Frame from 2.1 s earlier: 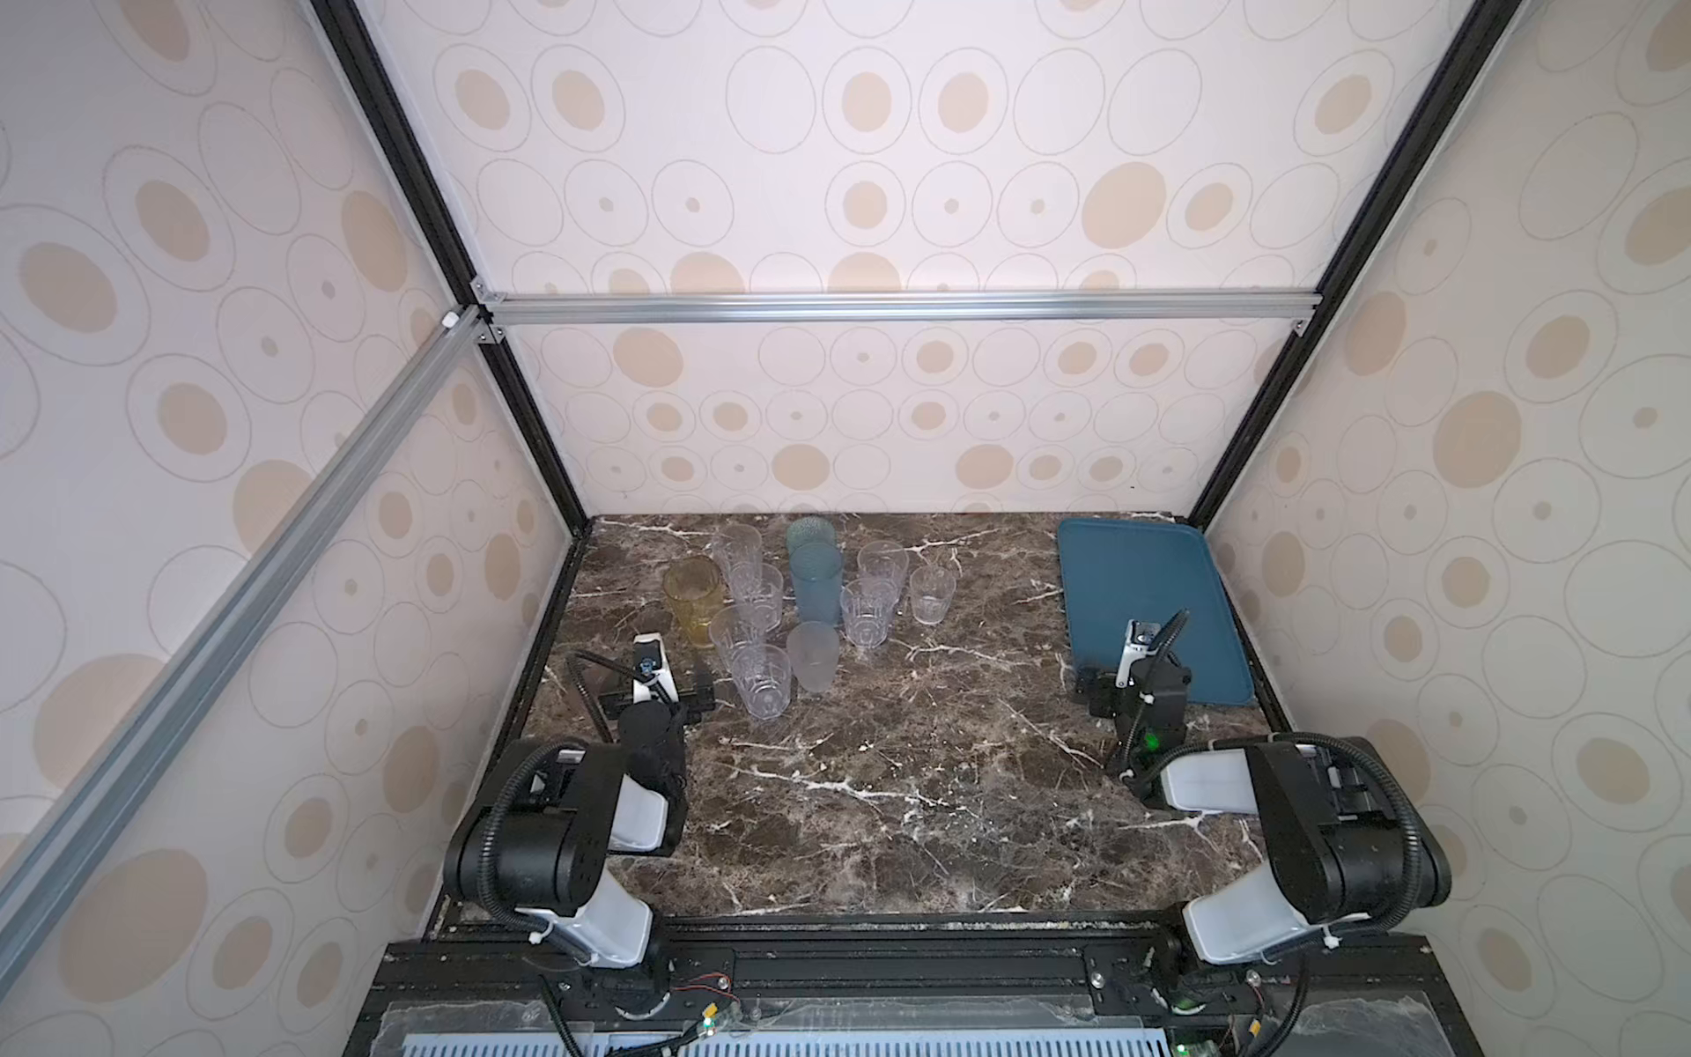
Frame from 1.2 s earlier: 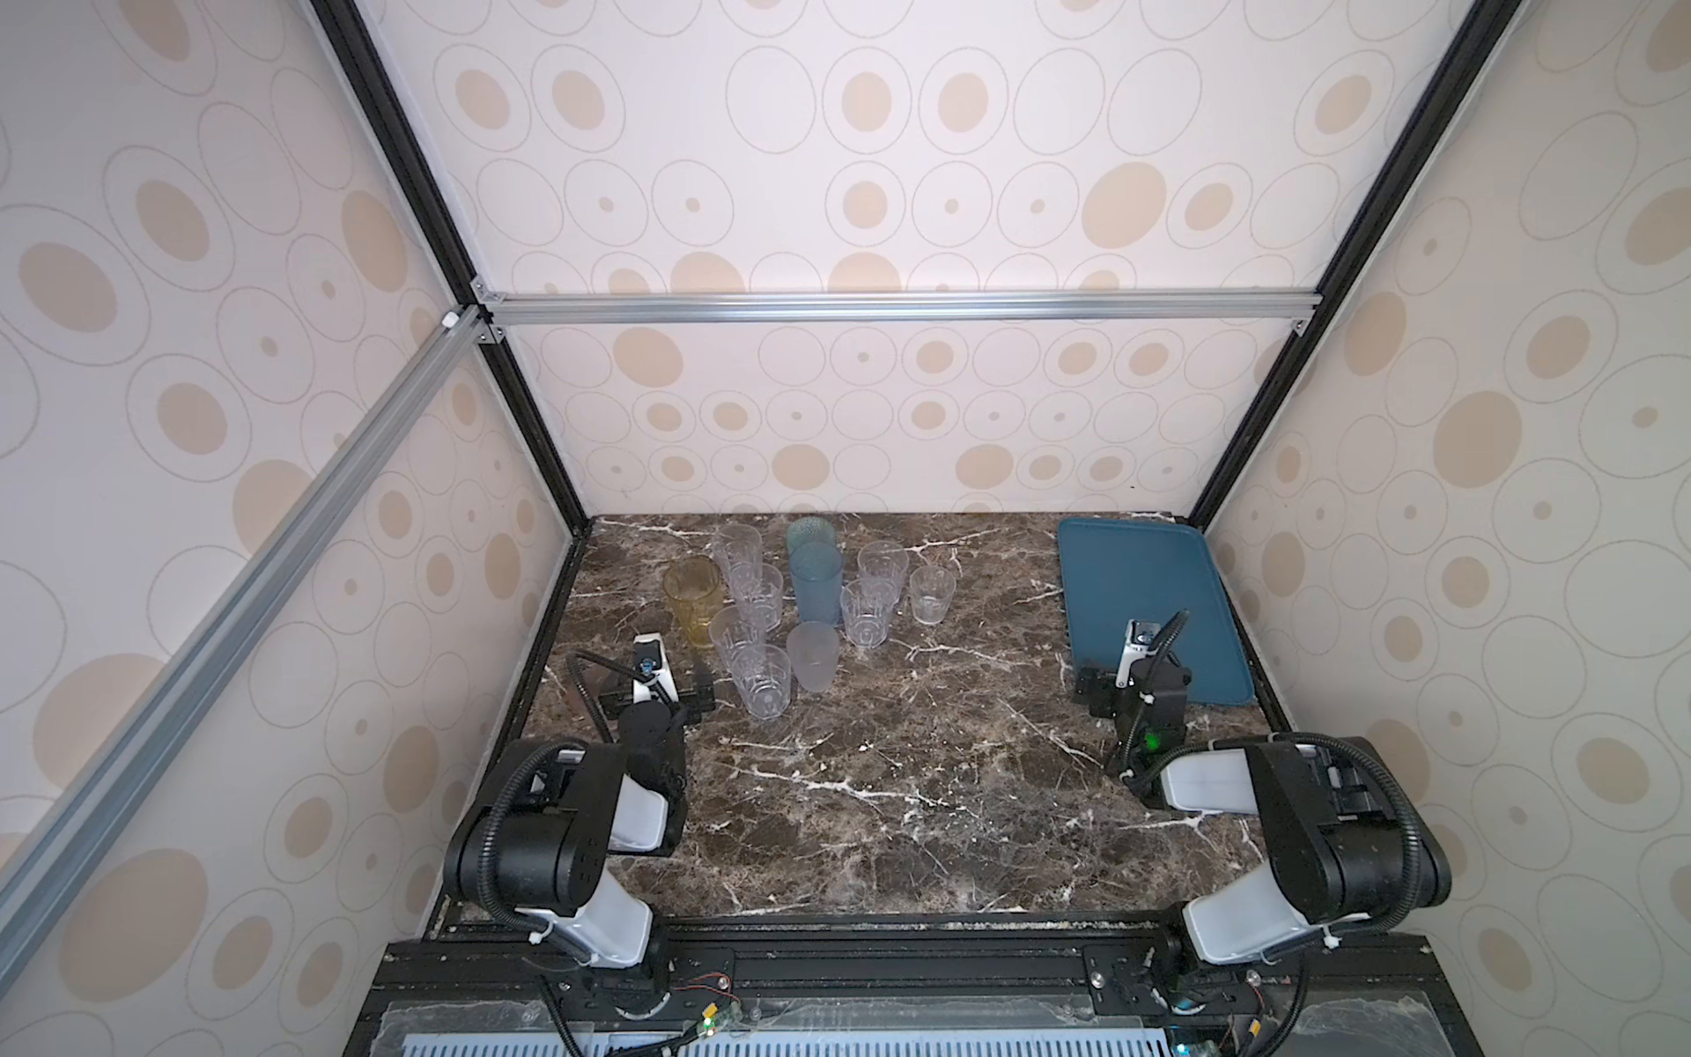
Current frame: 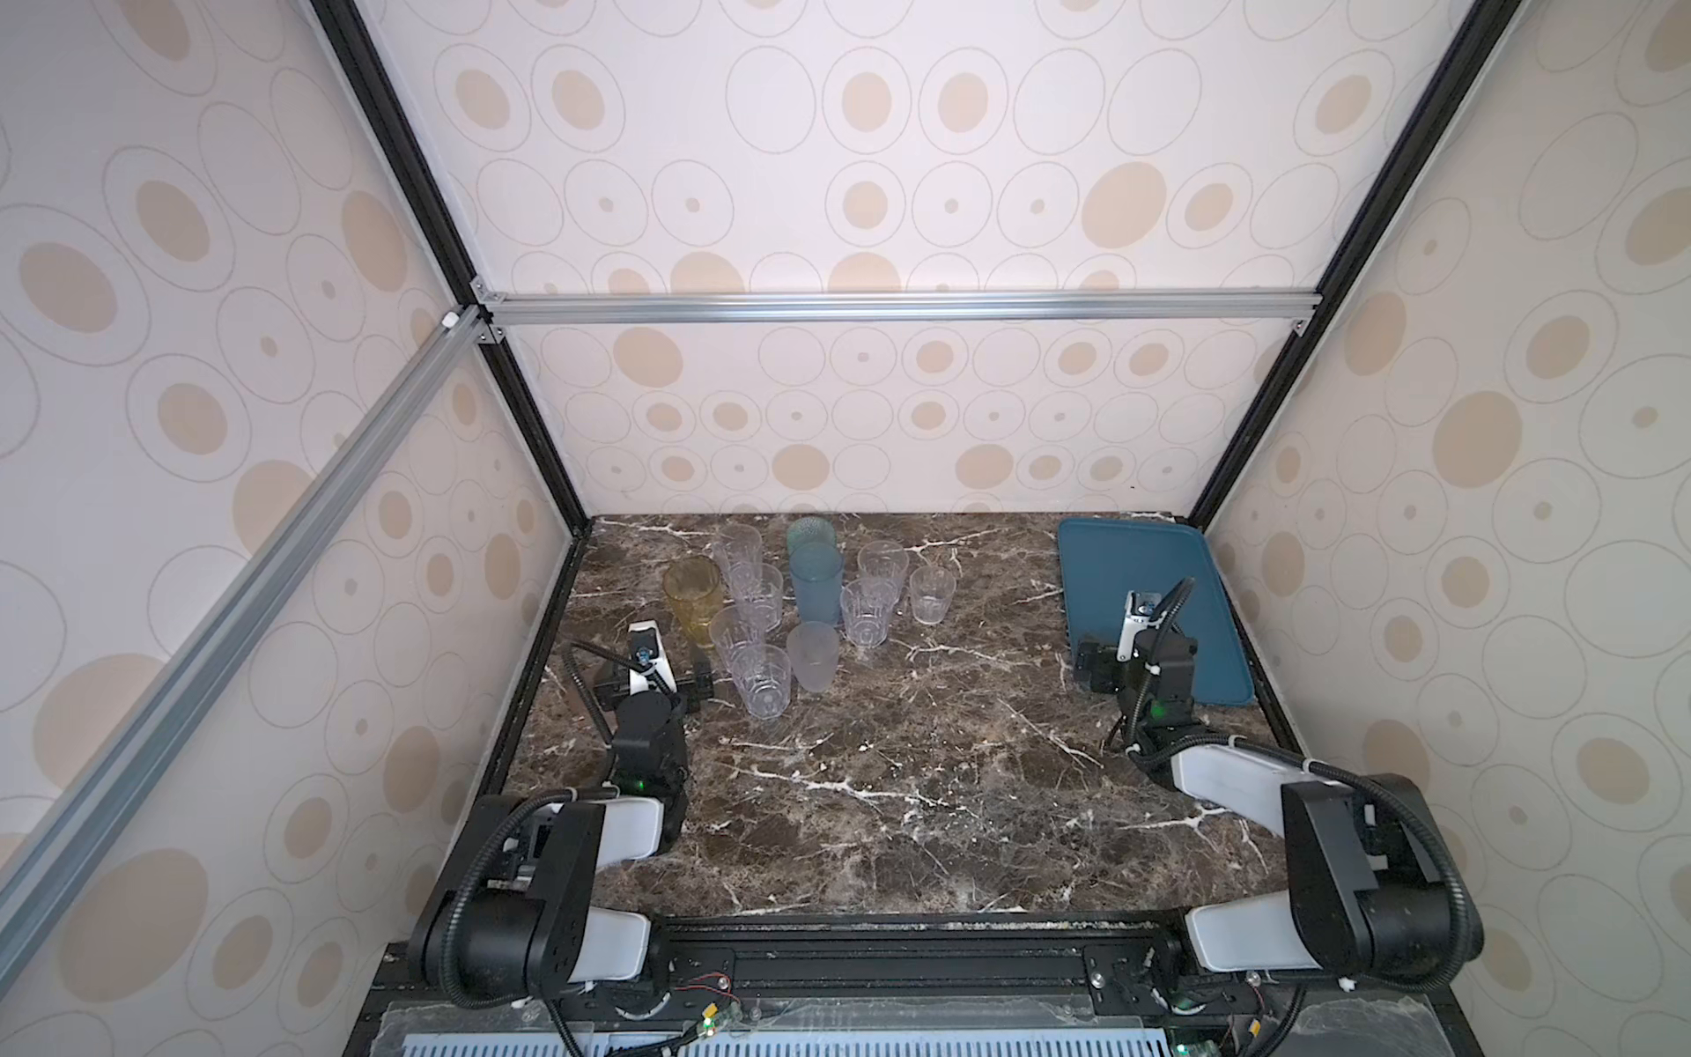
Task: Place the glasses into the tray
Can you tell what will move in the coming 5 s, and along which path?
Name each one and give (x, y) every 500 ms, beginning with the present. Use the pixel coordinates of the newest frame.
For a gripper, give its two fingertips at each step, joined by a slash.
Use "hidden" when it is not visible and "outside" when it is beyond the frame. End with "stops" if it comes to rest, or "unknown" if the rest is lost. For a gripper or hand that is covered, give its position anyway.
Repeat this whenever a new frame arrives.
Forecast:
teal tray: (1149, 608) (1149, 608) (1149, 608) (1149, 608) (1149, 608) (1116, 639) (1083, 671) (1048, 713) (1044, 727) stops
robot's left gripper: (626, 652)/(694, 640) (586, 641)/(650, 603) (653, 603)/(708, 581) (824, 629)/(880, 635) (865, 655)/(917, 669) (864, 655)/(917, 669) (840, 648)/(894, 658) (816, 644)/(872, 651) (814, 644)/(870, 652) (804, 634)/(867, 642) (769, 592)/(831, 594)
robot's right gripper: (1088, 636)/(1154, 640) (1096, 594)/(1152, 612) (1080, 667)/(1102, 674) (1071, 658)/(1086, 663) (1070, 664)/(1078, 666) (1063, 675)/(1065, 675) (1015, 749)/(1015, 749) (976, 814)/(976, 814) (956, 806)/(956, 806) (924, 766)/(952, 767) (925, 679)/(952, 689)

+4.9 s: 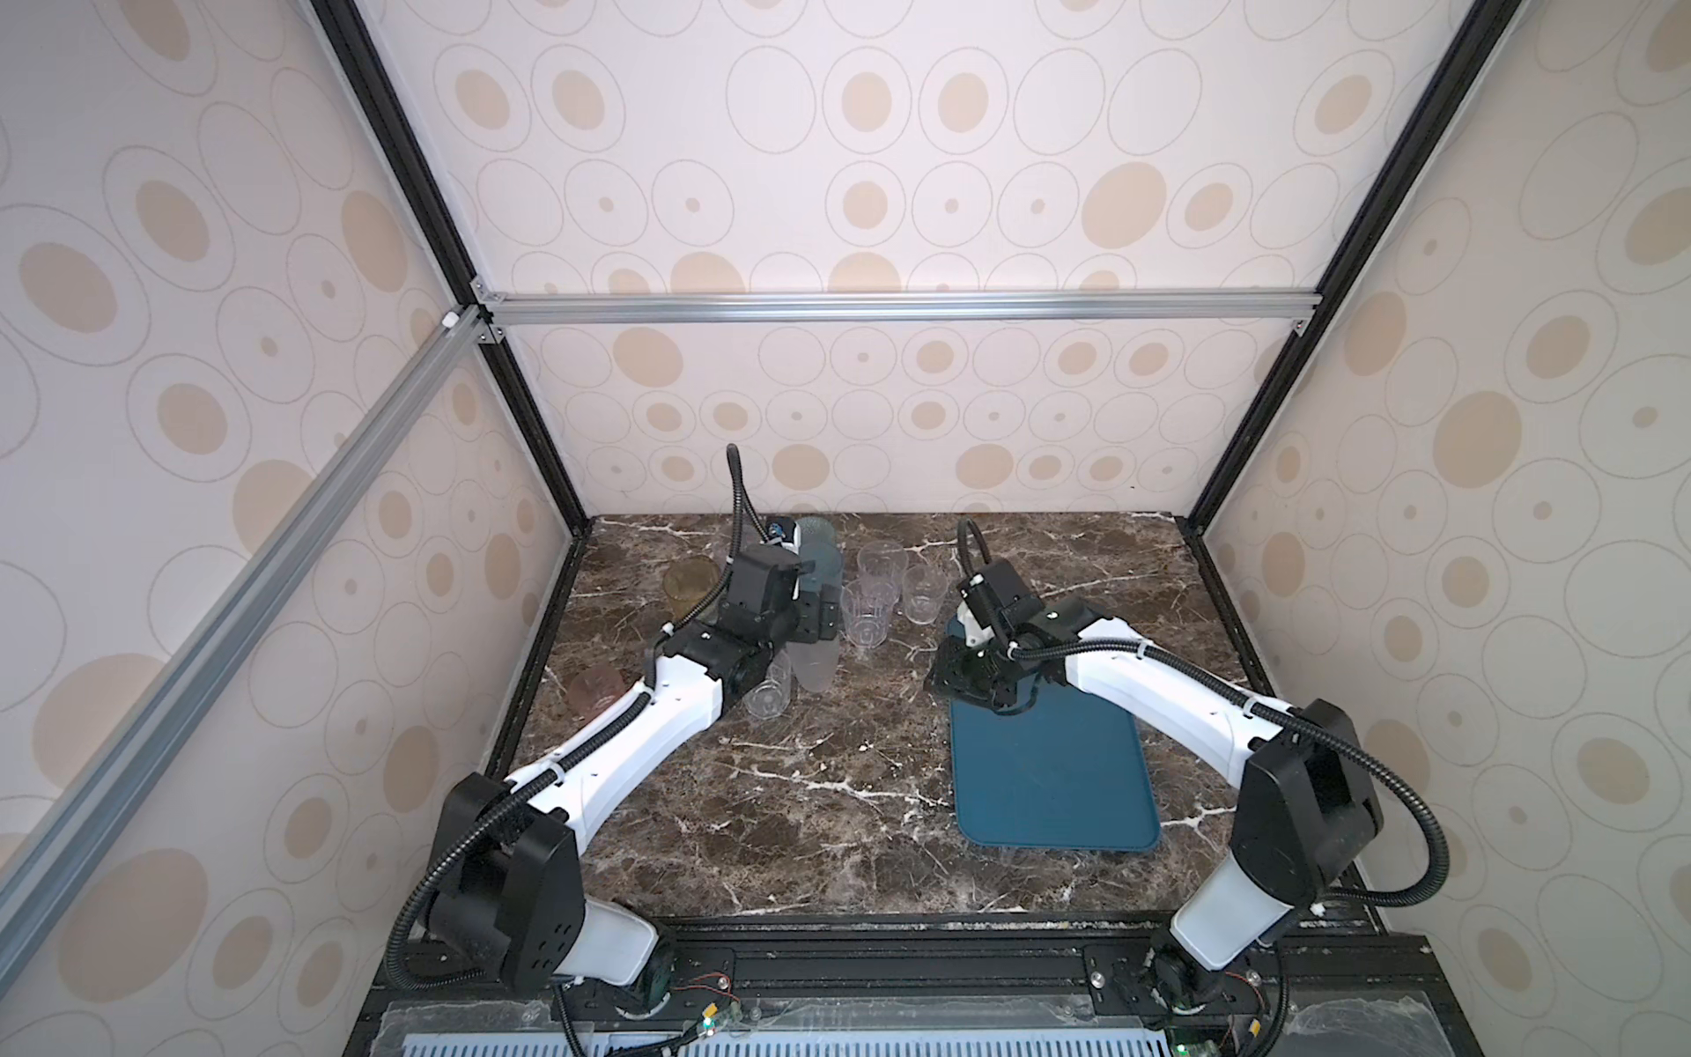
clear faceted glass: (864, 618) (864, 618) (864, 618) (864, 618) (864, 618) (864, 618) (871, 619) (927, 624) (1000, 637) (986, 634) (978, 626)
robot's left gripper: (771, 592)/(833, 594) (801, 610)/(852, 611) (808, 604)/(857, 606) (815, 598)/(863, 600) (816, 605)/(863, 607) (813, 604)/(860, 606) (813, 601)/(860, 602) (832, 572)/(883, 575) (877, 605)/(933, 617) (883, 636)/(938, 649) (877, 630)/(933, 645)
robot's right gripper: (926, 686)/(953, 695) (906, 629)/(929, 645) (892, 608)/(908, 615) (894, 608)/(909, 614) (887, 596)/(903, 601) (887, 602)/(893, 603) (899, 611)/(900, 611) (948, 595)/(949, 595) (1030, 624)/(1031, 624) (1012, 624)/(1014, 624) (1006, 614)/(1008, 614)

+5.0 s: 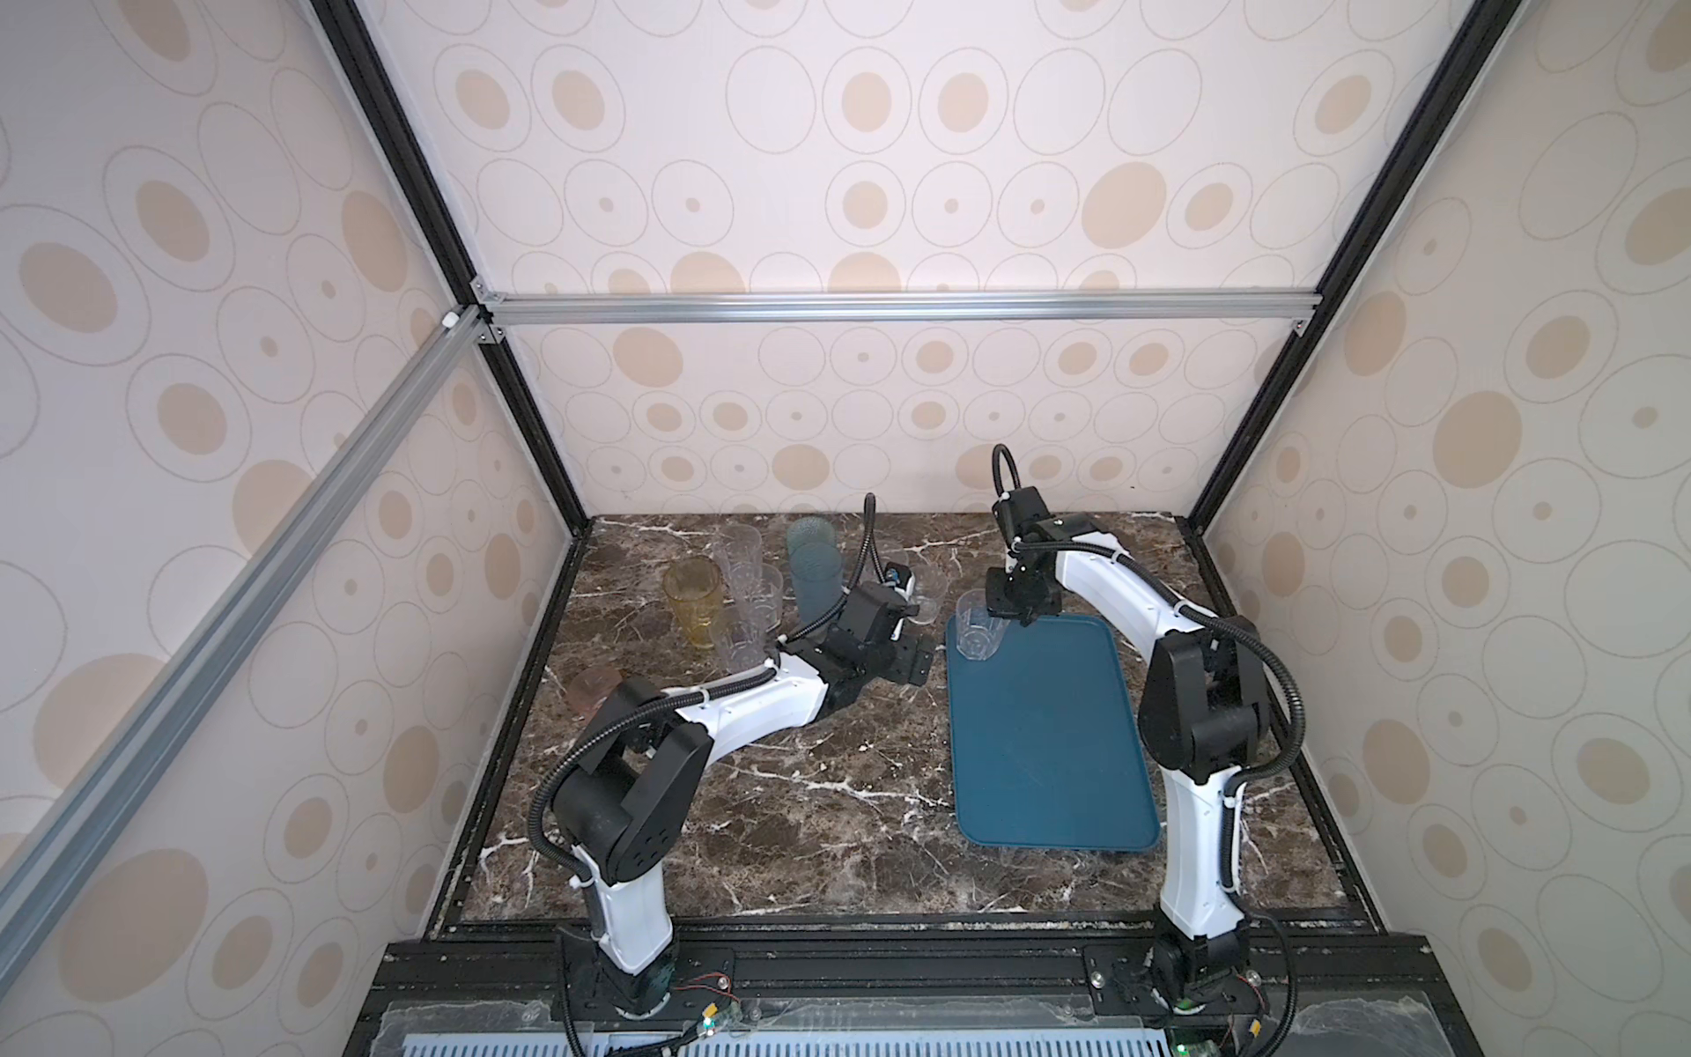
clear faceted glass: hidden hidden (764, 684) (764, 684) (764, 685) (766, 687) (760, 681) (780, 638) (873, 594) (915, 611) (921, 616)
robot's left gripper: (877, 630)/(933, 645) (860, 606)/(917, 621) (738, 612)/(791, 611) (719, 656)/(752, 649) (731, 669)/(750, 665) (737, 676)/(745, 675) (733, 684)/(735, 683) (727, 617)/(729, 617) (855, 595)/(856, 595) (892, 604)/(893, 604) (901, 605)/(903, 605)
robot's right gripper: (1006, 614)/(1008, 614) (986, 605)/(1017, 609) (967, 617)/(997, 623) (934, 640)/(963, 642) (929, 645)/(957, 646) (924, 649)/(952, 650) (922, 643)/(949, 645) (912, 623)/(939, 626) (942, 584)/(966, 587) (930, 609)/(950, 608) (948, 608)/(953, 608)

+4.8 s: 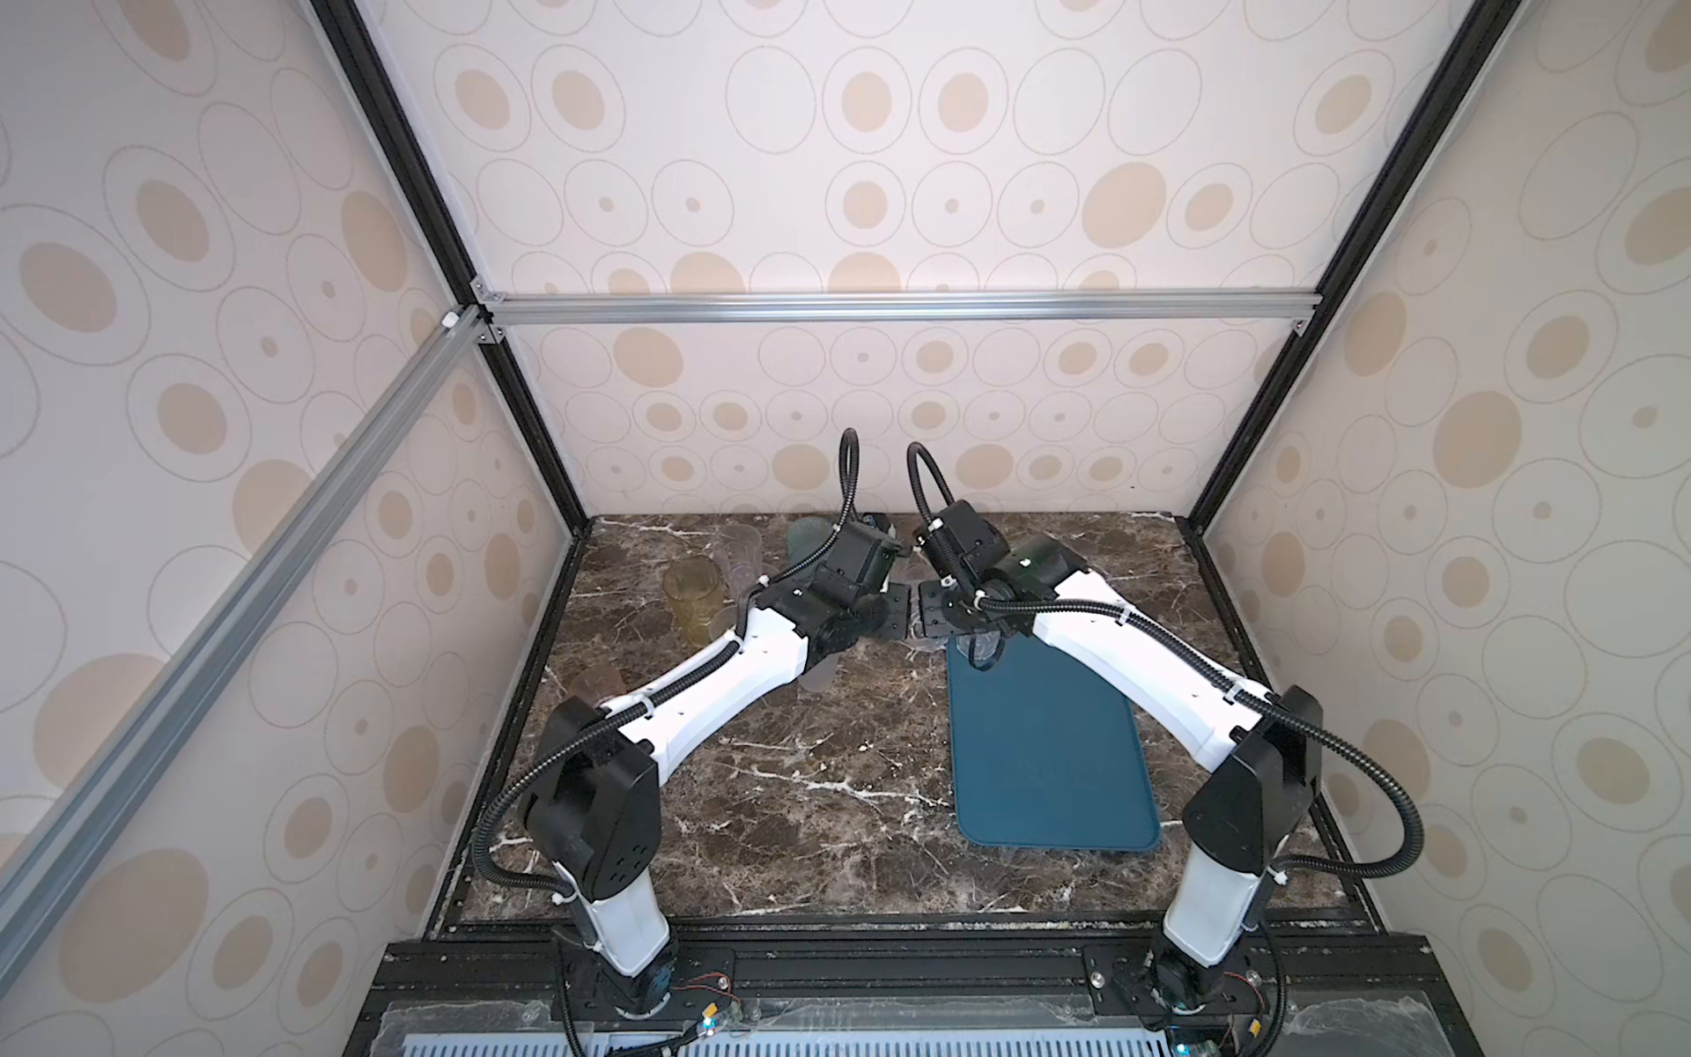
clear faceted glass: (919, 616) (923, 616) (949, 605) (1025, 589) (1057, 611) (1045, 634) stops
robot's left gripper: (897, 607)/(898, 607) (905, 603)/(913, 603) (899, 572)/(933, 573) (872, 589)/(918, 597) (913, 624)/(956, 647) (913, 641)/(954, 667) (909, 643)/(951, 669) (907, 641)/(949, 667) (902, 592)/(948, 614) (859, 523)/(893, 532) (791, 565)/(822, 570)
robot's right gripper: (939, 614)/(949, 612) (957, 605)/(959, 605) (969, 604)/(970, 604) (1059, 574)/(1060, 574) (1096, 607)/(1097, 607) (1073, 634)/(1074, 634) (1068, 626)/(1069, 626) (1058, 622)/(1069, 623) (1056, 602)/(1081, 609) (1053, 628)/(1077, 637) (1021, 626)/(1045, 634)

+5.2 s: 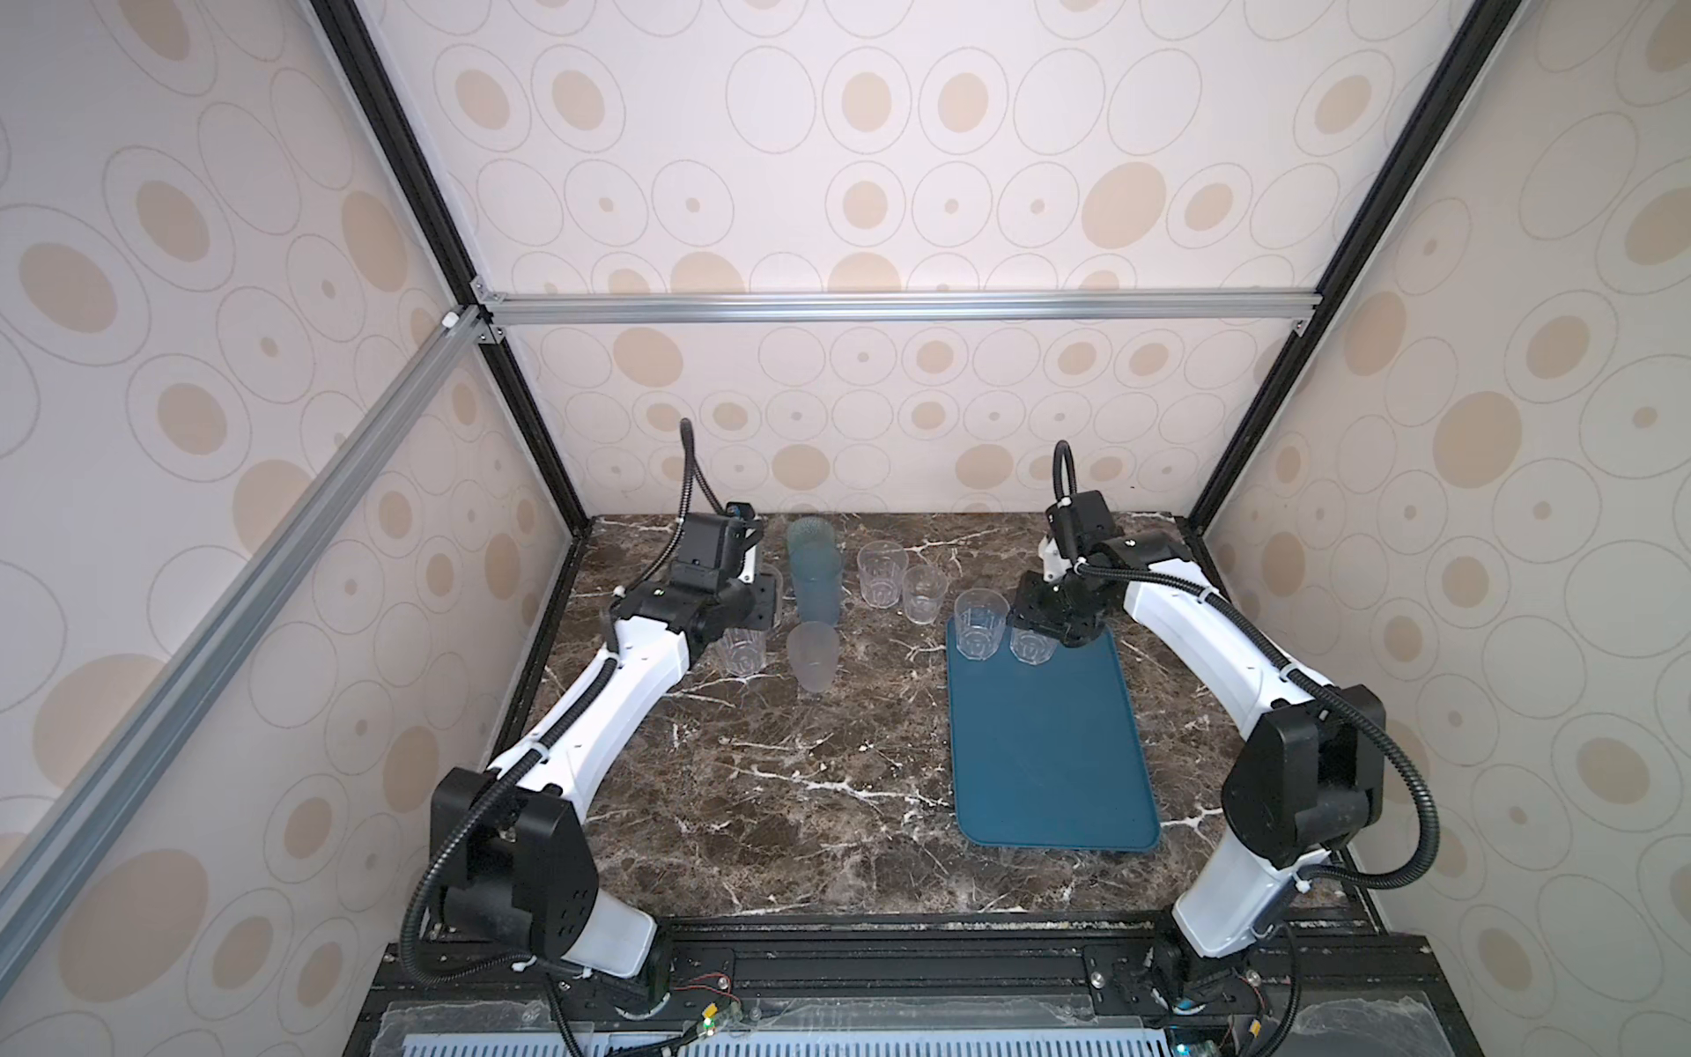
clear faceted glass: (740, 645) (740, 645) (740, 645) (744, 645) (747, 645) (752, 639) (800, 596) (869, 587) (909, 596) (930, 608) (943, 617)
robot's left gripper: (747, 595)/(775, 596) (704, 652)/(738, 643) (709, 653)/(732, 642) (719, 645)/(728, 640) (722, 654)/(723, 653) (714, 650)/(716, 649) (753, 598)/(754, 597) (847, 591)/(849, 590) (891, 596)/(893, 596) (905, 606)/(907, 606) (919, 613)/(921, 613)
robot's right gripper: (1008, 620)/(1032, 627) (956, 634)/(993, 641) (888, 673)/(927, 674) (888, 675)/(928, 674) (887, 673)/(926, 673) (887, 667)/(925, 667) (902, 638)/(941, 640) (933, 602)/(973, 605) (953, 608)/(995, 609) (951, 609)/(989, 609) (959, 603)/(978, 602)

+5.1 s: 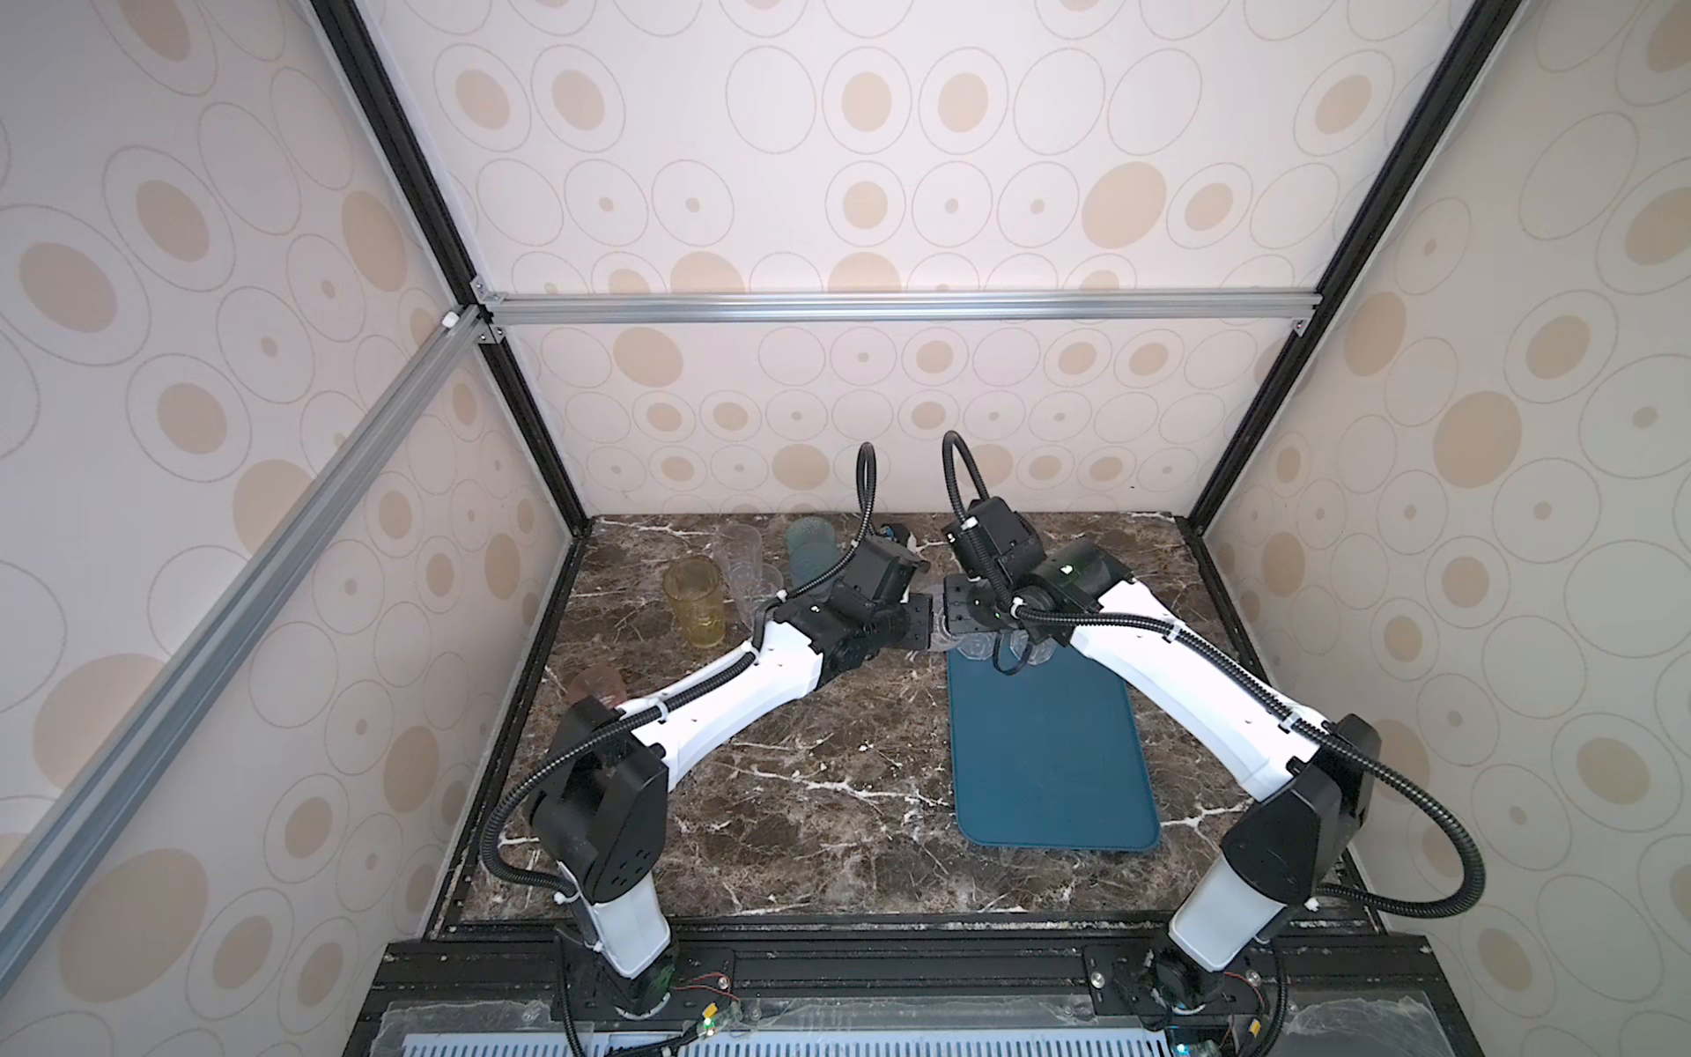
clear faceted glass: (946, 618) (959, 620) (971, 619) (1030, 605) (1090, 615) (1098, 643) stops
robot's left gripper: (922, 615)/(923, 615) (934, 619)/(936, 619) (936, 606)/(956, 606) (916, 575)/(957, 581) (891, 595)/(936, 609) (892, 599)/(936, 613) (894, 603)/(937, 617) (895, 606)/(938, 619) (882, 555)/(919, 564) (859, 528)/(880, 532) (863, 532)/(882, 537)
robot's right gripper: (961, 603)/(978, 602) (978, 611)/(982, 610) (998, 599)/(999, 599) (1051, 598)/(1052, 598) (1164, 618)/(1164, 618) (1130, 641)/(1131, 641) (1122, 630)/(1123, 630) (1116, 626)/(1131, 631) (1113, 606)/(1131, 614) (1056, 626)/(1073, 632) (1040, 633)/(1058, 638)

